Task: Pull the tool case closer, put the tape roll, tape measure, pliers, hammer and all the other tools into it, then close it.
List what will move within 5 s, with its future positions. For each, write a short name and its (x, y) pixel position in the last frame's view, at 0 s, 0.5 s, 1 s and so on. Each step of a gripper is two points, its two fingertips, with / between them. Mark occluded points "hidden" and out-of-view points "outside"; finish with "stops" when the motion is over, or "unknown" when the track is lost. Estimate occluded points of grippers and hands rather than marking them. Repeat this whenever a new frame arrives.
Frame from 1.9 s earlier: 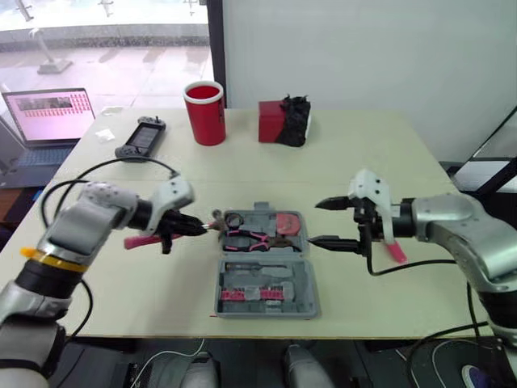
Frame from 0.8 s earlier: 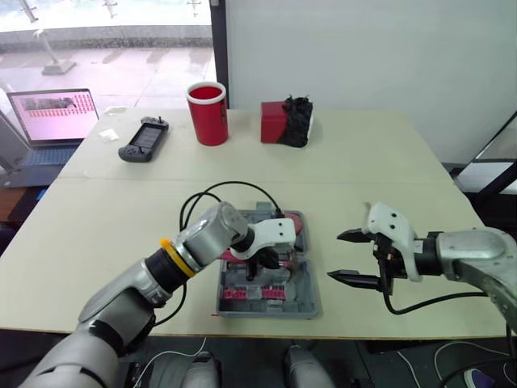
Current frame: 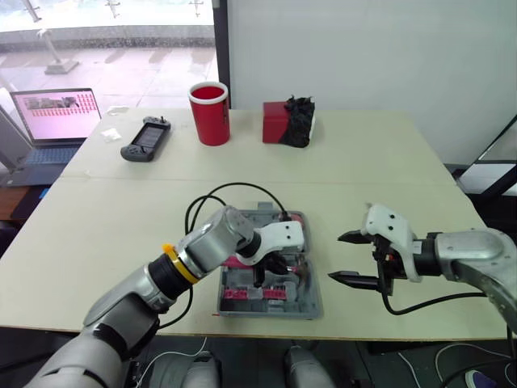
pink-handled hammer: (267, 267) (268, 272) (268, 277) (267, 280) stops
left gripper: (287, 268)/(288, 273) (290, 273)/(292, 279) (289, 270)/(292, 279) (292, 256)/(292, 270) (281, 258)/(280, 269) (273, 272)/(273, 277) (272, 280)/(272, 285) (241, 221)/(243, 252) (106, 264)/(128, 285) (85, 252)/(111, 271) (146, 231)/(165, 257)
right gripper: (337, 238)/(327, 275) (338, 238)/(328, 274) (334, 241)/(325, 278) (328, 243)/(321, 280) (322, 244)/(316, 281) (322, 246)/(317, 284) (325, 243)/(319, 281) (341, 238)/(333, 272) (433, 242)/(409, 259) (427, 247)/(404, 264) (403, 231)/(384, 236)

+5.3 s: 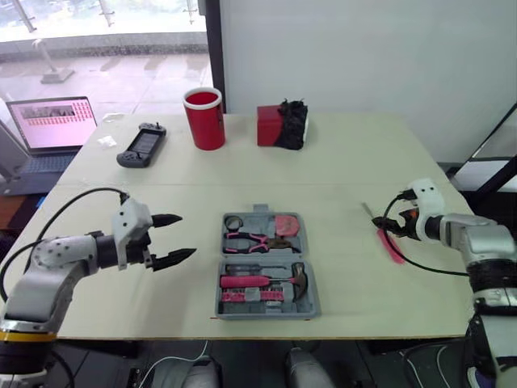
pink-handled screwdriver: (385, 237) (385, 236) (378, 243) (346, 264) (346, 267) (346, 270) (346, 271) (336, 271) (335, 272) (333, 272) (339, 265)
left gripper: (183, 218)/(197, 249) (182, 229)/(197, 259) (185, 229)/(200, 259) (193, 229)/(206, 259) (192, 232)/(206, 263) (192, 236)/(205, 267) (189, 238)/(203, 269) (184, 237)/(198, 269) (184, 235)/(199, 266) (186, 234)/(200, 265) (190, 235)/(204, 266)
right gripper: (388, 221)/(372, 220) (381, 229)/(369, 231) (371, 235)/(365, 237) (341, 252)/(335, 253) (347, 247)/(335, 242) (353, 243)/(336, 231) (348, 250)/(326, 245) (340, 262)/(321, 237) (340, 256)/(323, 251) (333, 260)/(324, 263) (338, 258)/(332, 262)

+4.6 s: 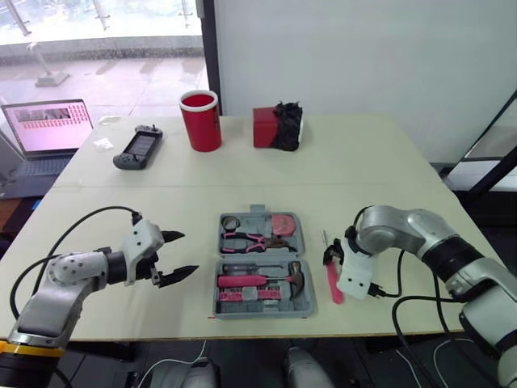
pink-handled screwdriver: (332, 272) (340, 264) (349, 256) (348, 257) (348, 258) (348, 258) (345, 239) (305, 253) (272, 285) (263, 297) (258, 305)
left gripper: (186, 234)/(200, 265) (191, 236)/(205, 267) (196, 237)/(210, 268) (203, 238)/(216, 271) (207, 236)/(219, 271) (207, 232)/(218, 267) (196, 235)/(207, 268) (185, 249)/(197, 282) (182, 266)/(192, 303) (183, 270)/(191, 308) (185, 270)/(191, 309)
right gripper: (331, 261)/(325, 264) (340, 258)/(334, 261) (349, 255)/(343, 258) (363, 252)/(350, 258) (363, 249)/(344, 261) (350, 250)/(334, 261) (342, 237)/(336, 241) (304, 254)/(299, 258) (274, 286)/(269, 290) (264, 297)/(259, 302) (259, 303)/(254, 310)

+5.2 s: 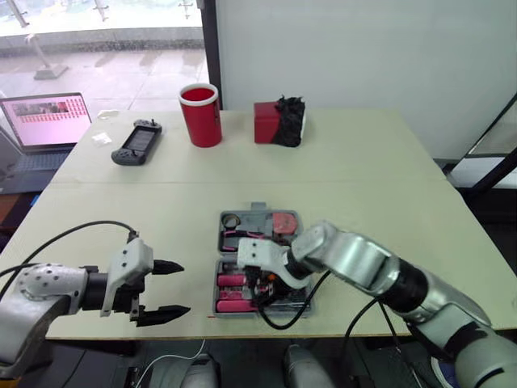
pink-handled hammer: (263, 281) (263, 281) (263, 281) (263, 281) (263, 281) (263, 281) (264, 286) (265, 293) stops
pink-handled screwdriver: (258, 306) (258, 306) (258, 306) (258, 306) (258, 306) (258, 306) (261, 313) (261, 322) stops
grey tool case: (264, 265) (264, 265) (264, 265) (264, 265) (264, 265) (264, 265) (266, 271) (267, 277) stops
black tape roll: (231, 221) (231, 221) (231, 221) (231, 221) (231, 221) (233, 221) (233, 226) (234, 231) stops
pink tape measure: (284, 223) (284, 223) (284, 223) (284, 223) (284, 223) (286, 224) (287, 228) (289, 234) stops
pink and black pliers: (258, 242) (258, 242) (258, 242) (258, 242) (258, 242) (259, 242) (260, 247) (261, 253) stops
left gripper: (185, 268)/(191, 309) (187, 268)/(192, 306) (184, 265)/(191, 303) (193, 255)/(197, 267) (207, 256)/(208, 259) (225, 255)/(225, 258) (226, 259)/(226, 263) (227, 266)/(227, 269) (225, 273)/(225, 277) (234, 292)/(234, 296) (250, 306)/(250, 310)
right gripper: (261, 296)/(253, 304) (246, 295)/(246, 300) (251, 302)/(250, 307) (311, 248)/(310, 252) (310, 254)/(310, 258) (299, 255)/(300, 258) (301, 260)/(301, 263) (302, 267)/(302, 270) (313, 260)/(311, 266) (314, 243)/(310, 251) (291, 229)/(289, 233)

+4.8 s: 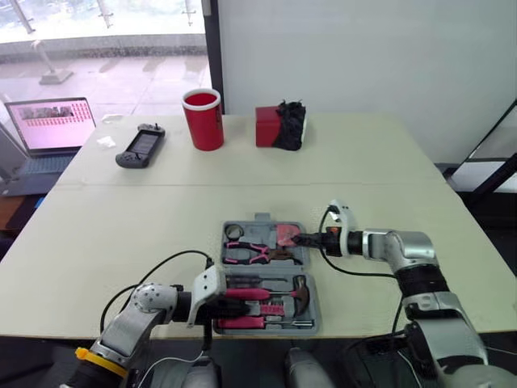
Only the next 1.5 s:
grey tool case: (267, 278) (262, 275) (260, 277) (262, 297)
black tape roll: (234, 232) (228, 227) (222, 231) hidden
left gripper: (250, 306)/(250, 310) (250, 306)/(250, 310) (226, 297)/(226, 302) (179, 278)/(180, 282)
right gripper: (293, 236)/(292, 240) (287, 219)/(285, 223) (292, 218)/(293, 223) (308, 255)/(315, 269)

